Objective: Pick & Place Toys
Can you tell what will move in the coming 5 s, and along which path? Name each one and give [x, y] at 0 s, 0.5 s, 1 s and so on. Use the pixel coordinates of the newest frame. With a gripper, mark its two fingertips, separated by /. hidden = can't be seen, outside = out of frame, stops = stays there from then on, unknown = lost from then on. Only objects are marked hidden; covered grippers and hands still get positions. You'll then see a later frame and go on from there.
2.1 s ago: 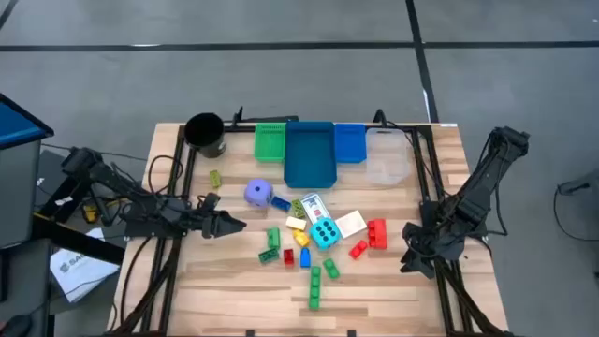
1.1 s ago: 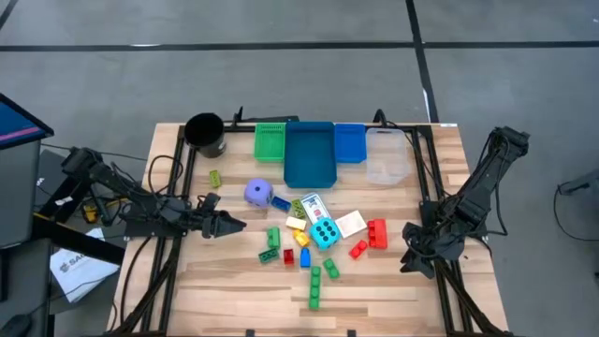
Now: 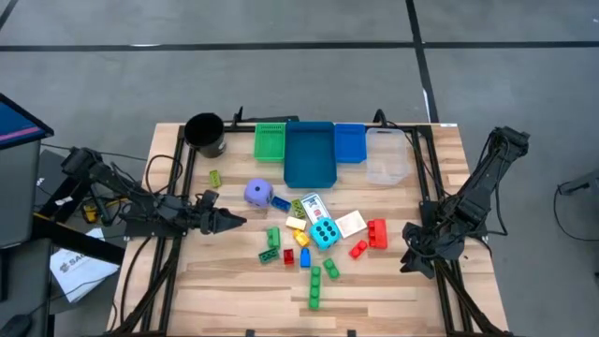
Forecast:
robot's left gripper: [246, 221]/[242, 224] [247, 218]/[242, 219] [246, 211]/[243, 212] [252, 206]/[248, 219] [258, 189]/[262, 212] [264, 185]/[267, 208] [254, 182]/[257, 198] [255, 194]/[255, 197] [256, 190]/[256, 191] [256, 183]/[257, 185] [256, 183]/[257, 185]
robot's right gripper: [402, 271]/[402, 263] [390, 261]/[392, 254] [375, 255]/[376, 248] [346, 233]/[347, 226] [325, 202]/[326, 199] [316, 209]/[315, 199] [351, 208]/[350, 195] [362, 212]/[364, 201] [364, 229]/[366, 219] [360, 238]/[360, 233] [353, 231]/[354, 226]

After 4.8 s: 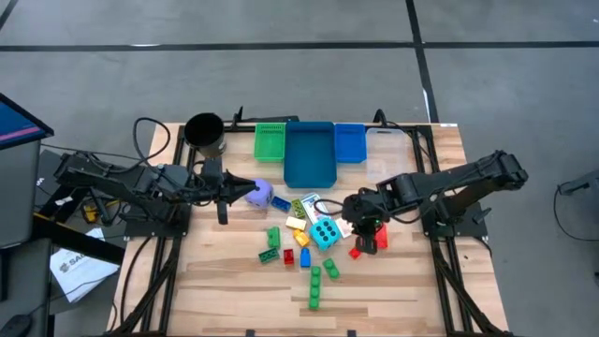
robot's right gripper: [353, 233]/[353, 228] [364, 218]/[367, 214] [367, 215]/[378, 210] [371, 223]/[390, 218] [371, 231]/[391, 228] [370, 230]/[389, 227] [368, 234]/[388, 232] stops

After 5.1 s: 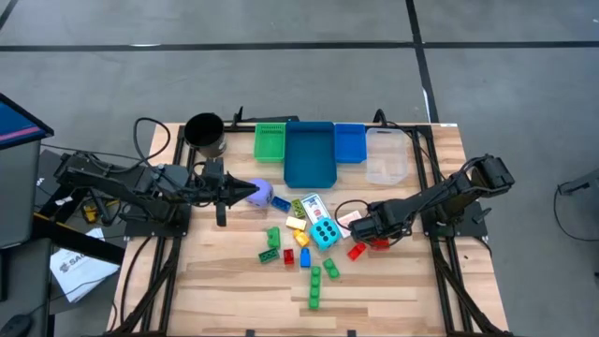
large red block: [379, 234] [380, 226] [359, 182] [369, 150] [379, 141] [390, 133] [393, 150] [401, 145] [394, 144] [381, 151] [390, 153]
robot's left gripper: [257, 186]/[257, 189] [257, 186]/[257, 189] [257, 186]/[257, 189] [255, 172]/[256, 174] [255, 163]/[256, 165] [264, 163]/[265, 165] stops
robot's right gripper: [370, 237]/[385, 236] [368, 226]/[384, 221] [351, 184]/[367, 178] [359, 152]/[376, 145] [359, 133]/[375, 124] [378, 136]/[393, 127] [382, 156]/[396, 148] [390, 148]/[405, 143] [383, 146]/[396, 143] [372, 138]/[388, 135] [364, 146]/[378, 138]

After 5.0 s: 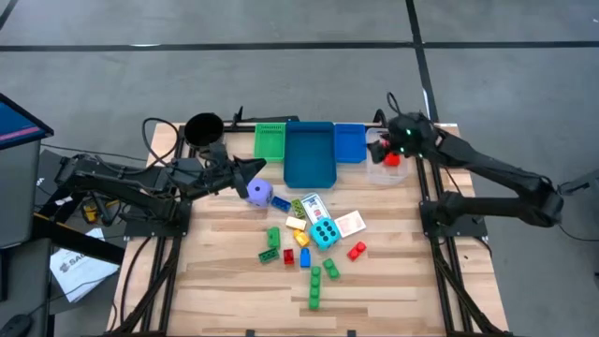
robot's left gripper: [265, 159]/[266, 161] [271, 174]/[271, 176] [270, 183]/[271, 190] [268, 199]/[266, 213] [271, 216]/[268, 228] [272, 221]/[280, 225] [272, 238]/[283, 237] [267, 239]/[278, 238] [266, 237]/[277, 235] [268, 231]/[277, 230] [274, 230]/[285, 229]
robot's right gripper: [364, 146]/[378, 138] [353, 182]/[361, 172] [339, 192]/[348, 182] [321, 197]/[332, 183] [330, 195]/[341, 178] [343, 193]/[355, 177] [345, 192]/[354, 171] stops

